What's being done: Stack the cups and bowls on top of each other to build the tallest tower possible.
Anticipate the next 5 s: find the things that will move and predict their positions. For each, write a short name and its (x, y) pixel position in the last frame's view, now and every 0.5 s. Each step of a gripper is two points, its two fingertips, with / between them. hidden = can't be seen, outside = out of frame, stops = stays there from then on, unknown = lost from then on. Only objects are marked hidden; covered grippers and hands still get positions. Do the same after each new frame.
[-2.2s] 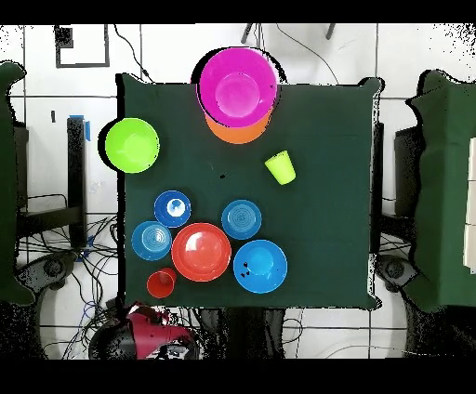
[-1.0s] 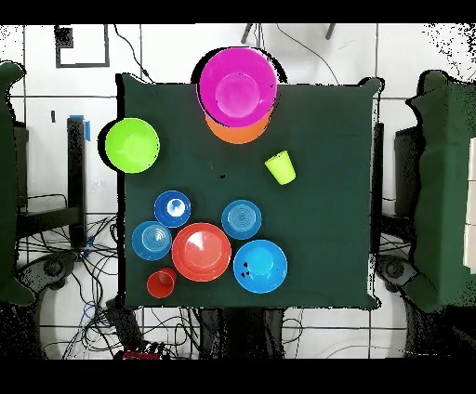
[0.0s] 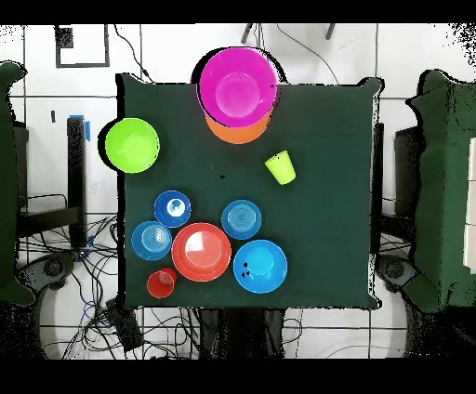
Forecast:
gripper: (161, 358)/(173, 361) (150, 356)/(162, 359) (143, 355)/(155, 358) (139, 356)/(150, 359) (131, 358)/(142, 360) (117, 359)/(130, 361) (115, 359)/(128, 361) (123, 353)/(135, 356) (129, 353)/(142, 357) (129, 354)/(142, 357) (149, 353)/(161, 357)

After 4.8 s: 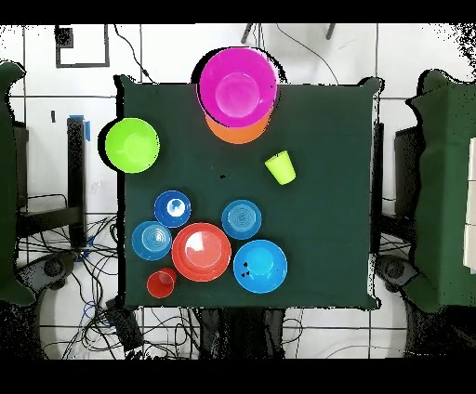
gripper: (139, 353)/(151, 356) (158, 351)/(170, 355) (164, 346)/(176, 351) (161, 344)/(173, 349) (155, 343)/(167, 347) (149, 336)/(162, 340) (144, 328)/(157, 331) (143, 319)/(155, 323) (144, 316)/(157, 320) (141, 315)/(154, 318) (124, 311)/(138, 313)

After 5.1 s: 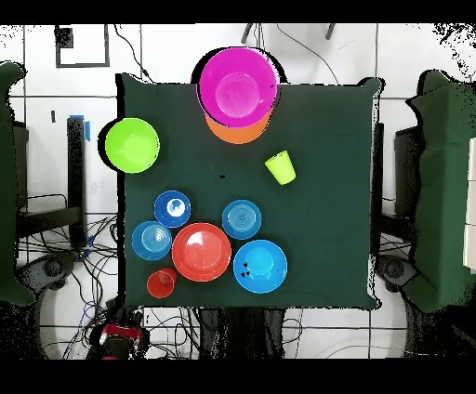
gripper: (122, 310)/(137, 313) (120, 311)/(134, 314) (127, 312)/(141, 315) (130, 307)/(144, 311) (135, 306)/(148, 311) (143, 302)/(157, 307) (152, 299)/(165, 304) (158, 296)/(171, 301) (160, 296)/(173, 301) (157, 295)/(170, 300) (142, 289)/(156, 293)

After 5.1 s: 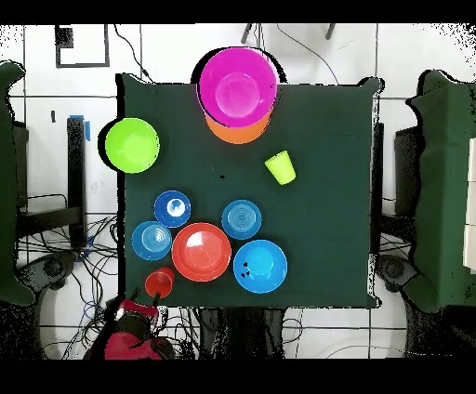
gripper: (142, 288)/(155, 292) (137, 284)/(152, 288) (133, 284)/(148, 288) (131, 289)/(146, 293) (139, 287)/(153, 291) (148, 282)/(162, 286) (151, 280)/(165, 284) (153, 280)/(167, 285) (154, 279)/(168, 284) (154, 277)/(167, 281) (163, 275)/(176, 279)

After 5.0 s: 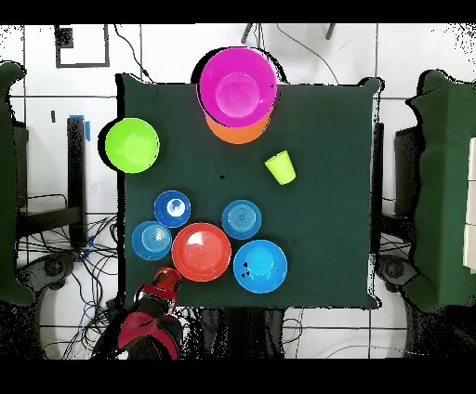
gripper: (164, 275)/(177, 279) (164, 274)/(177, 278) (164, 273)/(178, 277) (164, 272)/(177, 276) (156, 266)/(170, 270) (147, 260)/(161, 264) (146, 259)/(160, 263) (147, 261)/(162, 265) (153, 265)/(167, 269) stops

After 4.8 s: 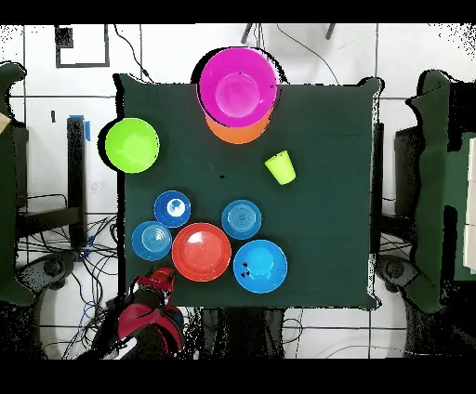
gripper: (157, 267)/(170, 270) (149, 265)/(162, 268) (130, 269)/(145, 272) (121, 275)/(136, 278) (123, 279)/(137, 282) (134, 295)/(147, 299) (138, 296)/(151, 301) (138, 295)/(151, 299) (135, 288)/(148, 292) (132, 283)/(146, 286) (131, 281)/(144, 284)

